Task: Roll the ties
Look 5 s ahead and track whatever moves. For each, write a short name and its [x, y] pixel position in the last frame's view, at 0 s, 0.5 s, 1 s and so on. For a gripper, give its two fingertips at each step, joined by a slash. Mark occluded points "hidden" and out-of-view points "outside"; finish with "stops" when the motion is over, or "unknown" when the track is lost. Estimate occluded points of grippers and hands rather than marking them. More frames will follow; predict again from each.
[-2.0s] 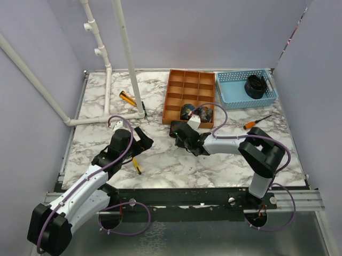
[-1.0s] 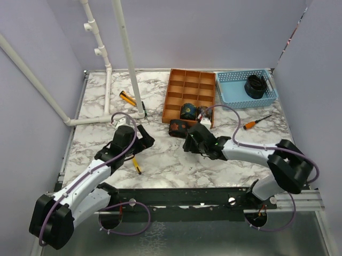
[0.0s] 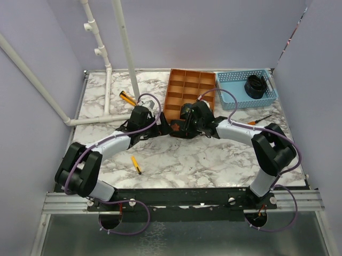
dark rolled tie with orange pattern: [181, 129] [182, 130] [182, 130] [183, 130] [183, 130] [184, 130] [178, 129] [169, 126] [161, 124] stops
orange compartment tray: [190, 98] [190, 98] [190, 98] [190, 98] [190, 98] [190, 98] [190, 98] [190, 98] [190, 98] [193, 104] [197, 110]
teal rolled tie with yellow pattern: [188, 111] [188, 111] [188, 111] [188, 111] [188, 111] [188, 111] [188, 111] [188, 111] [188, 111] [193, 118] [197, 125]
grey-brown patterned rolled tie: hidden hidden [205, 114] [205, 114] [205, 114] [205, 114] [205, 114] [205, 114] [205, 114] [209, 120] [214, 126]
robot's left gripper: [158, 132]/[172, 130] [163, 130]/[176, 128] [168, 130]/[182, 128] [175, 129]/[185, 128] [179, 130]/[185, 129] [181, 130]/[184, 130] [178, 132]/[181, 131] [161, 122]/[165, 122] [157, 125]/[160, 125] stops
robot's right gripper: [182, 128]/[187, 129] [186, 131]/[190, 132] [186, 131]/[191, 133] [188, 132]/[191, 133] [188, 132]/[191, 133] [188, 132]/[191, 133] [196, 131]/[206, 134] [214, 117]/[222, 123] [211, 120]/[216, 123] [215, 125]/[217, 126] [221, 133]/[227, 135]

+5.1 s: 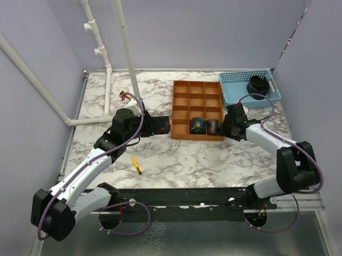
dark rolled tie with orange pattern: [161, 125] [160, 127] [160, 129] [167, 130] [176, 131] [178, 127] [180, 124] [180, 131] [180, 132] [186, 114] [184, 122]
orange compartment tray: [197, 110] [197, 110] [197, 110] [194, 112] [190, 113] stops
robot's left gripper: [158, 125]/[162, 125] [158, 128]/[161, 127] [157, 129]/[161, 128] [158, 129]/[161, 128] [171, 131]/[175, 131] [179, 118]/[182, 117] [179, 123]/[181, 121] [179, 131]/[181, 129] [177, 134]/[180, 132] [182, 108]/[185, 107] [182, 124]/[184, 123]
robot's right gripper: [221, 133]/[228, 136] [222, 141]/[226, 147] [220, 133]/[224, 141] [218, 132]/[220, 135] [218, 132]/[221, 134] [219, 133]/[228, 138] [216, 140]/[224, 144] [217, 146]/[224, 150] stops

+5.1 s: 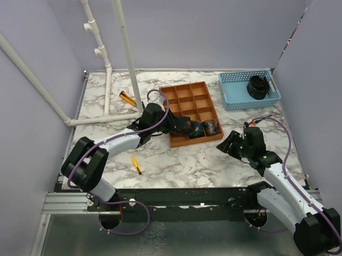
dark rolled tie with orange pattern: [183, 125] [179, 132] [179, 133] [180, 133] [180, 132] [180, 132] [178, 132] [173, 129] [171, 129] [169, 128] [167, 127]
orange compartment tray: [191, 114] [191, 114] [191, 114] [191, 114] [191, 114] [191, 113] [190, 113] [187, 112] [186, 112] stops
teal rolled tie with yellow pattern: [196, 129] [196, 129] [196, 129] [196, 129] [196, 129] [195, 129] [194, 129] [189, 128] [187, 128] [185, 128] [184, 127]
grey-brown patterned rolled tie: [211, 127] [211, 127] [211, 127] [211, 127] [211, 127] [211, 127] [209, 127] [205, 129] [202, 129] [200, 129] [199, 129]
robot's left gripper: [181, 126]/[184, 124] [176, 134]/[180, 133] [176, 135]/[180, 134] [176, 133]/[180, 133] [175, 134]/[179, 133] [175, 134]/[179, 133] [173, 133]/[178, 133] [168, 130]/[172, 131] [164, 128]/[167, 129] [164, 128]/[167, 129] [160, 128]/[168, 130]
robot's right gripper: [218, 147]/[225, 150] [218, 147]/[225, 151] [218, 147]/[225, 150] [218, 148]/[225, 151] [220, 145]/[228, 150] [219, 127]/[227, 133] [214, 129]/[221, 134] [209, 135]/[214, 139] [204, 131]/[211, 136] [209, 131]/[217, 135] [212, 133]/[221, 136]

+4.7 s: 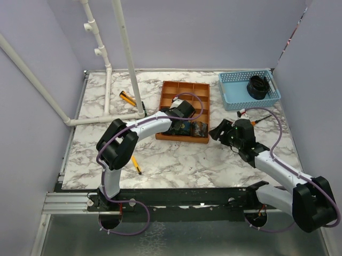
robot's left gripper: [163, 128]/[167, 129] [157, 127]/[169, 130] [157, 123]/[170, 126] [159, 122]/[167, 123] [166, 124]/[172, 125] [159, 123]/[170, 125] [157, 128]/[169, 129] [158, 129]/[170, 131] [158, 129]/[170, 130] stops
robot's right gripper: [210, 132]/[219, 136] [213, 134]/[222, 138] [214, 135]/[223, 138] [214, 136]/[223, 139] [213, 137]/[223, 140] [214, 136]/[224, 139] [215, 135]/[225, 137] [216, 135]/[225, 138] [216, 135]/[225, 138] [216, 131]/[226, 133] [218, 131]/[229, 133]

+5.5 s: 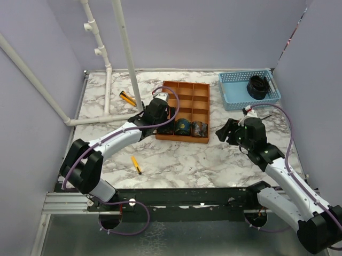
robot's left gripper: [158, 122]/[173, 124] [158, 127]/[173, 128] [159, 127]/[172, 128] [161, 126]/[170, 127] [159, 125]/[173, 127] [148, 110]/[167, 111] [127, 121]/[148, 120] [133, 127]/[152, 126] [134, 128]/[153, 127] [138, 128]/[157, 128] [157, 123]/[170, 124]
robot's right gripper: [217, 132]/[226, 134] [216, 132]/[225, 134] [215, 134]/[225, 136] [214, 135]/[224, 137] [214, 135]/[224, 137] [209, 123]/[219, 122] [204, 128]/[217, 127] [193, 127]/[206, 128] [196, 130]/[208, 132] [196, 127]/[210, 128] [203, 132]/[217, 133]

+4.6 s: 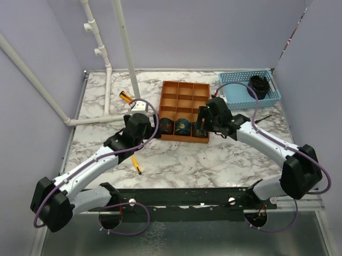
dark rolled tie with orange pattern: [166, 127] [166, 127] [166, 127] [166, 127] [166, 127] [166, 127] [166, 126] [163, 121] [162, 118] stops
orange compartment tray: [184, 111] [184, 111] [184, 111] [184, 111] [184, 111] [184, 111] [183, 110] [179, 105] [177, 102] stops
teal rolled tie with yellow pattern: [183, 127] [183, 127] [183, 127] [183, 127] [183, 127] [183, 127] [183, 126] [181, 120] [179, 116] stops
grey-brown patterned rolled tie: [199, 129] [199, 129] [199, 129] [199, 129] [199, 129] [199, 129] [199, 127] [197, 120] [195, 116] stops
robot's left gripper: [140, 126]/[159, 127] [158, 124]/[170, 125] [158, 127]/[172, 129] [139, 118]/[158, 117] [126, 129]/[145, 126] [124, 129]/[143, 125] [121, 128]/[140, 124] [121, 129]/[140, 124] [121, 129]/[140, 124] [119, 126]/[138, 119] [120, 129]/[139, 121]
robot's right gripper: [196, 125]/[210, 127] [204, 133]/[218, 133] [206, 134]/[220, 135] [213, 128]/[227, 128] [205, 151]/[214, 152] [200, 146]/[209, 149] [199, 142]/[206, 143] [193, 131]/[199, 133] [192, 129]/[201, 129] [220, 118]/[234, 123] [226, 119]/[243, 125]

